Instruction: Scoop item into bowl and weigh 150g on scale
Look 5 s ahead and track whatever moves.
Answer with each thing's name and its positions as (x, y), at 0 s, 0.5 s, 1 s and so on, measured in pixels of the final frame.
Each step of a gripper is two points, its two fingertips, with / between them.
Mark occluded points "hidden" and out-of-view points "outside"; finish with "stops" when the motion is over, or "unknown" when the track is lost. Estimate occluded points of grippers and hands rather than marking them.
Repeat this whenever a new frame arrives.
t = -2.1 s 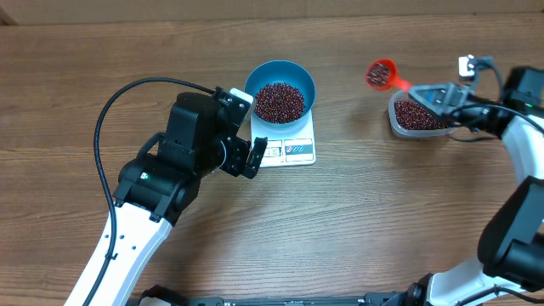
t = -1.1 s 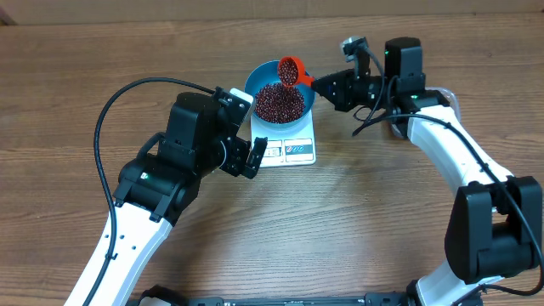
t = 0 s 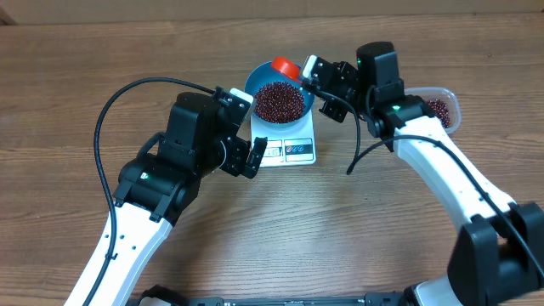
red scoop with blue handle: (292, 72) (343, 62) (394, 85) (424, 101) (430, 115) (420, 117) (419, 116) (427, 112) (435, 105) (397, 93) (350, 87)
robot's right gripper: (309, 84)/(309, 84) (359, 80)/(359, 80) (398, 98)/(398, 98) (437, 111)/(437, 111) (429, 123)/(430, 123) (417, 123)/(418, 123) (416, 122)/(416, 122) (436, 119)/(436, 119) (446, 113)/(446, 113) (411, 102)/(411, 102) (352, 89)/(352, 89)

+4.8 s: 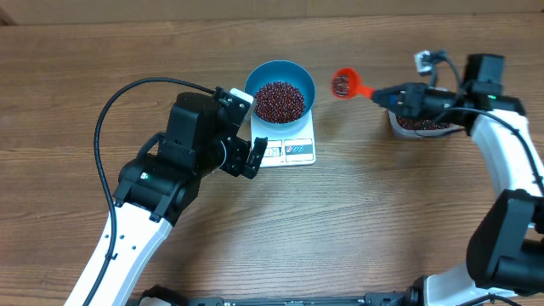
red scoop with blue handle: (357, 88) (339, 85) (321, 83) (303, 81) stops
robot's right gripper: (371, 96)/(371, 96) (336, 85)/(336, 85) (317, 90)/(317, 90) stops

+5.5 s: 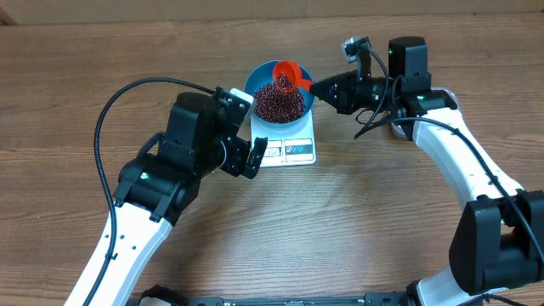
red scoop with blue handle: (298, 80) (298, 79) (366, 76) (429, 88) (429, 90) (429, 92) (364, 82) (325, 68) (315, 71) (310, 78) (304, 82)
robot's right gripper: (314, 88)/(314, 88) (315, 87)/(315, 87) (383, 85)/(383, 85) (439, 99)/(439, 99) (441, 108)/(441, 108) (437, 105)/(437, 105) (371, 90)/(371, 90) (330, 79)/(330, 79) (333, 76)/(333, 76) (322, 82)/(322, 82) (310, 86)/(310, 86)

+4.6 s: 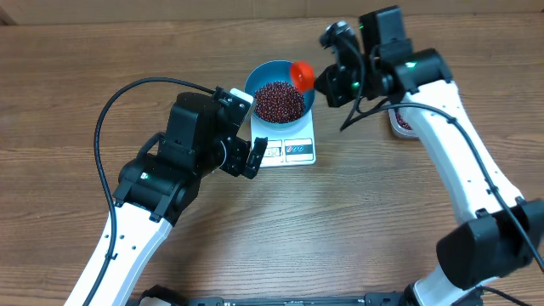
red scoop with blue handle: (309, 79) (303, 83) (300, 89) (293, 95) (284, 103) (278, 105) (284, 97) (284, 95) (293, 90) (297, 86) (296, 85)
robot's right gripper: (317, 86)/(317, 86) (309, 87)/(309, 87) (307, 95)/(307, 95) (299, 99)/(299, 99) (291, 108)/(291, 108) (288, 106)/(288, 106) (296, 99)/(296, 99) (296, 99)/(296, 99) (306, 93)/(306, 93) (306, 89)/(306, 89) (302, 86)/(302, 86)

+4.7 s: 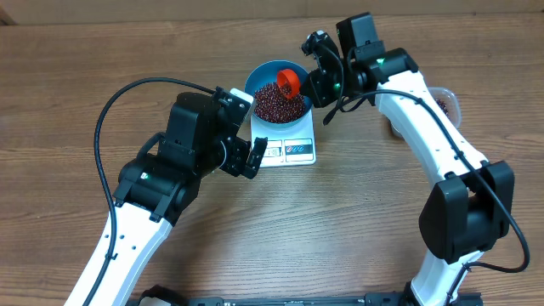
red scoop with blue handle: (296, 85) (295, 85) (295, 84) (296, 84) (298, 85) (299, 85) (330, 83) (380, 79) (430, 75) (452, 79) (456, 88)
robot's right gripper: (304, 89)/(304, 89) (303, 84)/(303, 84) (306, 89)/(306, 89) (301, 91)/(301, 91) (300, 91)/(300, 91) (299, 94)/(299, 94) (364, 70)/(364, 70) (436, 75)/(436, 75) (455, 80)/(455, 80) (463, 90)/(463, 90) (468, 99)/(468, 99)

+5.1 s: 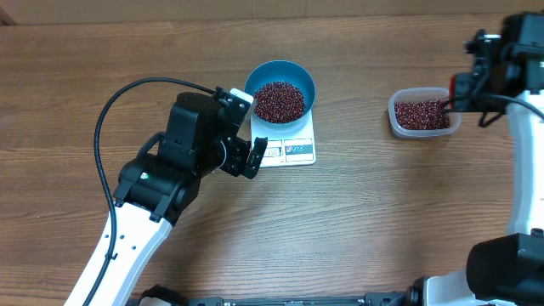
red scoop with blue handle: (457, 89) hidden (436, 99) (429, 110) (424, 119) (419, 122) stops
robot's right gripper: (461, 98)/(461, 98) (452, 92)/(452, 92) (438, 101)/(438, 101) (422, 110)/(431, 118) (426, 120)/(441, 132) (428, 127)/(446, 141) (418, 124)/(453, 140) (419, 119)/(462, 127) (423, 118)/(468, 123) stops

